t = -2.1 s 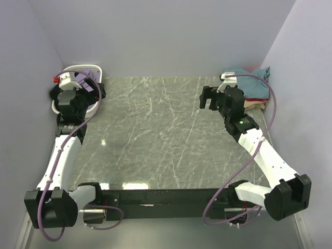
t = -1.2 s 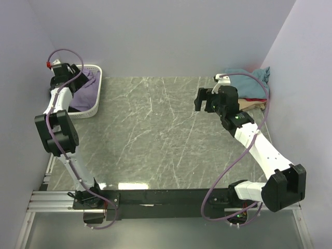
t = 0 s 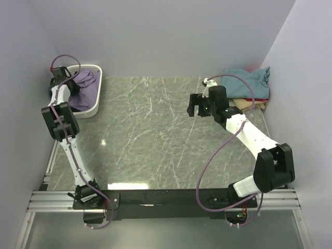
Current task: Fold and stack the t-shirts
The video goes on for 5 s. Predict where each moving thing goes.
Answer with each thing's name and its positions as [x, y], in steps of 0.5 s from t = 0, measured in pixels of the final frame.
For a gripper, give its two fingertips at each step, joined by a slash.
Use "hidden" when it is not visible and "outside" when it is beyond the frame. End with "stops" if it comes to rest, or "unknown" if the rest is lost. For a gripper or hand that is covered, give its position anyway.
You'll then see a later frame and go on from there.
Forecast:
purple t-shirt: [82, 91] [77, 72] [136, 117] [134, 133] [134, 133] [134, 133] [133, 133] [144, 137] [156, 140] [164, 142] [164, 142]
robot's left gripper: [79, 91]/[79, 91] [84, 51]/[84, 51] [147, 100]/[147, 100] [154, 143]/[167, 145] [140, 127]/[156, 127] [132, 126]/[149, 125] [129, 126]/[147, 125] [126, 124]/[143, 123] [131, 119]/[148, 119] [138, 121]/[154, 121] [140, 118]/[154, 117]
robot's right gripper: [188, 110]/[203, 109] [185, 111]/[200, 110] [197, 102]/[214, 102] [200, 109]/[217, 110] [173, 146]/[187, 146] [153, 155]/[164, 154] [159, 147]/[159, 147] [197, 140]/[197, 140] [217, 143]/[217, 143] [207, 133]/[207, 133] [203, 132]/[203, 132]

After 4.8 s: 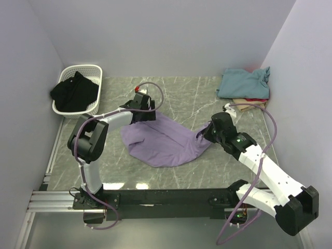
purple t-shirt: [164, 142] [164, 142] [164, 142] [165, 142] [165, 141] [165, 138] [165, 131] stops
robot's left gripper: [139, 118]/[153, 117] [139, 119]/[154, 118] [141, 120]/[153, 119] [147, 118]/[149, 118] [146, 119]/[146, 119] [139, 105]/[139, 105] [126, 102]/[128, 102] [126, 107]/[137, 105] [136, 117]/[144, 116] [138, 113]/[142, 112] [140, 111]/[140, 111]
robot's right gripper: [204, 132]/[204, 132] [203, 132]/[203, 132] [203, 132]/[203, 132] [204, 132]/[204, 132] [204, 132]/[204, 132] [210, 132]/[210, 132] [221, 130]/[221, 130] [220, 131]/[220, 131] [217, 130]/[217, 130] [214, 130]/[214, 130] [213, 130]/[213, 130]

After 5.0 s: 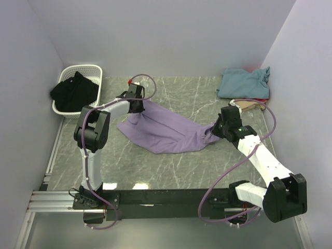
purple t-shirt: [165, 131] [164, 130] [164, 130] [164, 130] [164, 130] [160, 127] [160, 122] [155, 122] [155, 125] stops
robot's left gripper: [140, 110]/[140, 110] [140, 103]/[140, 103] [138, 103]/[143, 103] [138, 107]/[142, 106] [139, 108]/[139, 108] [139, 92]/[139, 92] [133, 82]/[133, 82] [119, 84]/[119, 84] [123, 86]/[123, 86] [124, 88]/[124, 88] [127, 90]/[127, 90]
robot's right gripper: [213, 130]/[213, 130] [212, 131]/[212, 131] [212, 131]/[212, 131] [212, 131]/[212, 131] [211, 131]/[211, 131] [212, 131]/[212, 131] [220, 127]/[220, 127] [217, 135]/[232, 142] [202, 117]/[214, 122] [203, 118]/[203, 118] [198, 131]/[198, 131]

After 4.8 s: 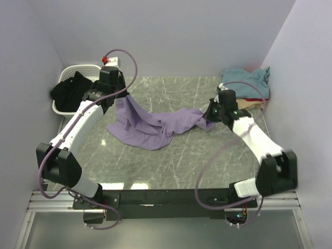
purple t-shirt: [155, 125] [157, 130] [158, 135] [159, 137] [159, 137] [159, 137] [161, 137] [161, 134] [163, 138] stops
robot's left gripper: [126, 89]/[126, 89] [127, 91]/[127, 91] [127, 91]/[127, 91] [128, 92]/[128, 92] [129, 93]/[129, 93] [129, 93]/[129, 93] stops
robot's right gripper: [204, 117]/[204, 117] [196, 169]/[199, 170] [197, 145]/[206, 148] [203, 147]/[209, 150] [201, 151]/[206, 153] [199, 145]/[205, 148] [204, 138]/[204, 138] [195, 131]/[195, 131] [190, 155]/[198, 155] [195, 161]/[202, 162] [193, 157]/[200, 158]

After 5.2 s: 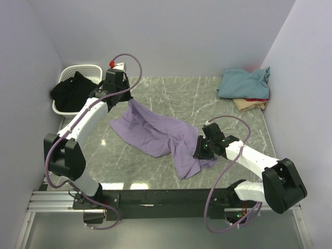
purple t-shirt: [164, 140] [164, 140] [164, 137] [167, 125] [170, 128] [177, 137] [177, 137] [177, 137] [177, 137] [177, 137] [176, 132]
robot's left gripper: [130, 95]/[130, 95] [130, 97]/[130, 97] [130, 97]/[130, 97] [123, 87]/[123, 87] [124, 89]/[124, 89] [125, 90]/[125, 90] [127, 91]/[127, 91] [128, 93]/[128, 93] [127, 93]/[127, 93] [127, 94]/[127, 94] [124, 90]/[124, 90]
robot's right gripper: [194, 156]/[199, 157] [196, 151]/[197, 151] [197, 139]/[197, 139] [220, 107]/[220, 107] [196, 139]/[197, 138] [205, 133]/[219, 136] [215, 127]/[225, 132] [216, 121]/[223, 125] [218, 117]/[225, 122] [215, 118]/[215, 118] [215, 94]/[215, 94]

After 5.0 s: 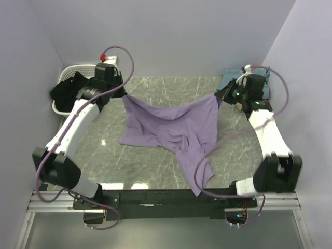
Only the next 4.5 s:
purple t-shirt: [176, 132] [168, 129] [165, 136] [163, 148] [164, 158] [166, 146] [165, 133] [163, 131] [163, 133] [163, 136]
robot's left gripper: [124, 90]/[124, 90] [101, 85]/[101, 85] [73, 97]/[73, 97] [54, 113]/[54, 113] [95, 100]/[95, 100] [120, 96]/[120, 96] [118, 91]/[118, 91] [113, 95]/[113, 95] [112, 94]/[112, 94] [112, 110]/[112, 110]
robot's right gripper: [215, 94]/[215, 94] [227, 91]/[227, 91] [253, 95]/[253, 95] [268, 106]/[268, 106] [234, 92]/[234, 92] [216, 89]/[216, 89] [209, 76]/[209, 76] [209, 88]/[209, 88] [212, 95]/[212, 95] [211, 113]/[211, 113]

